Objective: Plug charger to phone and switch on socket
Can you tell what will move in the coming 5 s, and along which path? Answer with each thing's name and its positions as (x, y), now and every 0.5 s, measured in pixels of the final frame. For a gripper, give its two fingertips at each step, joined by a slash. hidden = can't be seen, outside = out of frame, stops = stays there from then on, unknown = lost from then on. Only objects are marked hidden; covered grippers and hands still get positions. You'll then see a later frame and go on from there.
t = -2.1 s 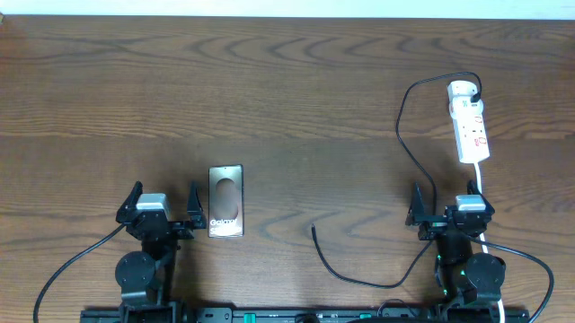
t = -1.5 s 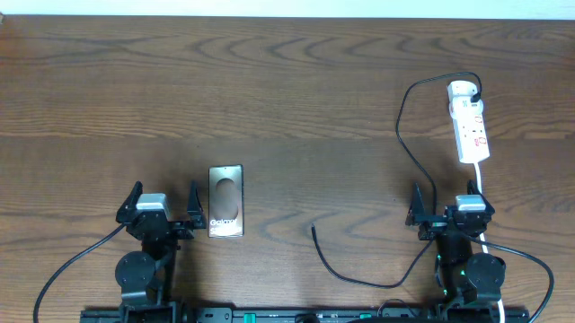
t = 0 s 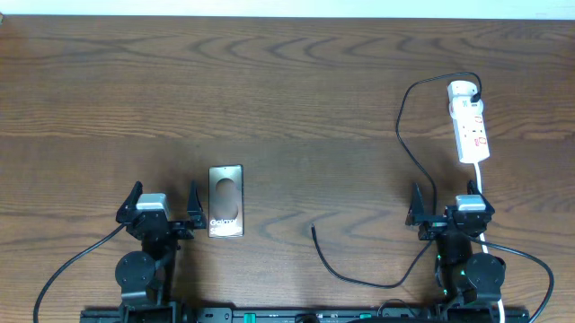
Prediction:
robot's left gripper: (145, 185)/(195, 185) (145, 185)/(195, 185) (145, 185)/(195, 184) (136, 170)/(189, 170) (144, 132)/(194, 123) (174, 158)/(220, 151) (192, 178)/(237, 175) (202, 197)/(245, 190) (207, 204)/(248, 198) stops

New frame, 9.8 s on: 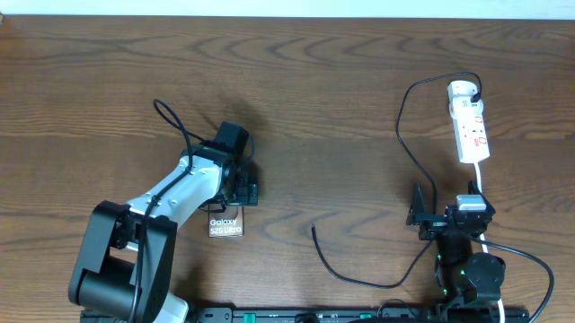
Galaxy smartphone: (226, 201) (227, 201) (229, 201) (229, 201) (229, 201) (229, 201) (229, 201) (224, 182) (217, 159) (217, 148) (225, 155)
robot's left gripper: (212, 200)/(250, 200) (214, 200)/(248, 200) (215, 200)/(247, 200) (216, 200)/(246, 200) (216, 200)/(246, 200) (216, 200)/(246, 200) (216, 200)/(246, 200) (218, 165)/(250, 164) (204, 155)/(233, 138) (217, 156)/(213, 121) (229, 169)/(216, 129)

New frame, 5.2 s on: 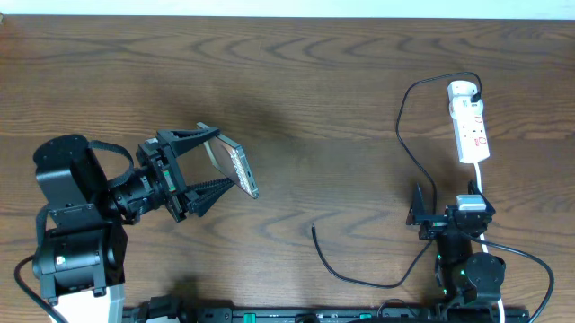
Galaxy smartphone: (228, 161) (219, 157) (210, 153) (201, 150) (171, 183) (167, 191) (167, 190) (170, 187) (173, 184) (174, 179) (177, 176)
robot's left gripper: (232, 174)/(219, 133) (231, 166)/(218, 124) (230, 162)/(217, 121) (201, 160)/(203, 127) (156, 200)/(168, 166) (157, 204)/(169, 171) (157, 203)/(169, 171) (157, 201)/(169, 168) (166, 200)/(173, 165) (172, 194)/(170, 159) (178, 193)/(169, 160)
robot's right gripper: (417, 184)/(467, 183) (417, 184)/(467, 183) (417, 184)/(467, 183) (417, 184)/(467, 183) (417, 184)/(467, 183) (417, 184)/(467, 183) (413, 181)/(464, 176) (379, 120)/(416, 92) (322, 93)/(319, 93) (239, 150)/(241, 147) (222, 159)/(230, 153)

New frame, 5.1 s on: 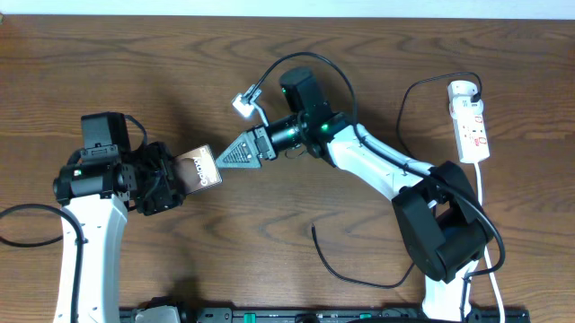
Galaxy smartphone: (177, 176) (192, 176) (196, 175) (199, 174) (200, 173) (200, 172) (199, 172) (199, 172) (199, 172) (199, 173) (203, 169)
robot's left gripper: (180, 193)/(171, 160) (194, 193)/(187, 159) (198, 192)/(190, 158) (199, 192)/(191, 158) (203, 190)/(194, 157) (203, 190)/(194, 156) (203, 189)/(194, 156) (202, 189)/(194, 155) (202, 189)/(193, 155) (203, 194)/(193, 151) (201, 193)/(195, 150)
robot's right gripper: (217, 163)/(226, 156) (207, 171)/(218, 163) (203, 171)/(212, 167) (200, 175)/(208, 171) (199, 176)/(205, 173) (200, 174)/(204, 173) (202, 173)/(204, 172) (202, 172)/(204, 172) (203, 172)/(204, 172) (202, 174)/(202, 174) (205, 170)/(205, 170)

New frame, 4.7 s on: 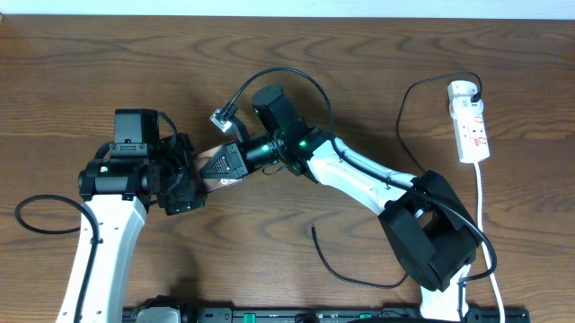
Galaxy smartphone: (199, 173) (205, 166) (222, 143) (238, 96) (227, 81) (202, 92) (198, 98) stops
robot's left gripper: (203, 194)/(193, 151) (203, 190)/(199, 146) (216, 166)/(219, 123) (213, 129)/(219, 90) (196, 113)/(200, 73) (187, 105)/(185, 67) (185, 98)/(183, 77) (183, 95)/(182, 80) (183, 92)/(182, 81) (183, 84)/(183, 82) (183, 84)/(183, 82)
robot's right gripper: (202, 174)/(202, 174) (209, 165)/(210, 165) (227, 143)/(228, 143) (250, 94)/(250, 95) (232, 76)/(232, 77) (207, 90)/(207, 91) (203, 99)/(203, 100) (203, 100)/(203, 101) (203, 99)/(203, 100) stops

